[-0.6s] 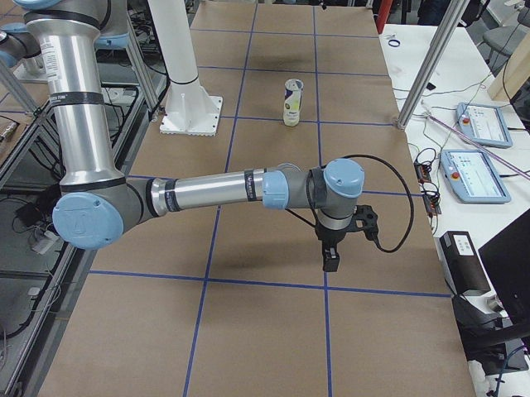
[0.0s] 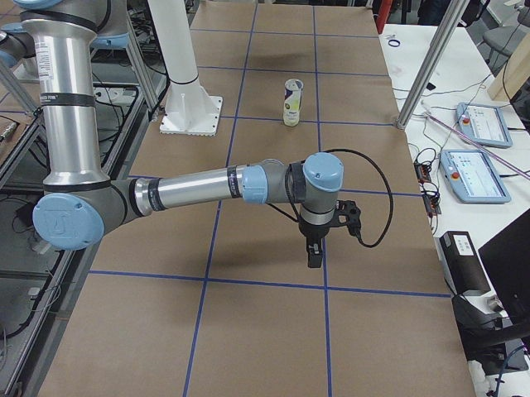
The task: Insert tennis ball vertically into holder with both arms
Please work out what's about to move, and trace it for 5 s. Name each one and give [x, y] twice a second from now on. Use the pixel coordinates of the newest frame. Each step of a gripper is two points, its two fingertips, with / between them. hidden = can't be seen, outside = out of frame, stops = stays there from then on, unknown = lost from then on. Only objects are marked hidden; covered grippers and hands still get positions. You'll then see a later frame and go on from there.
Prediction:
robot's left gripper: outside/[321, 6] outside outside outside outside outside outside stops

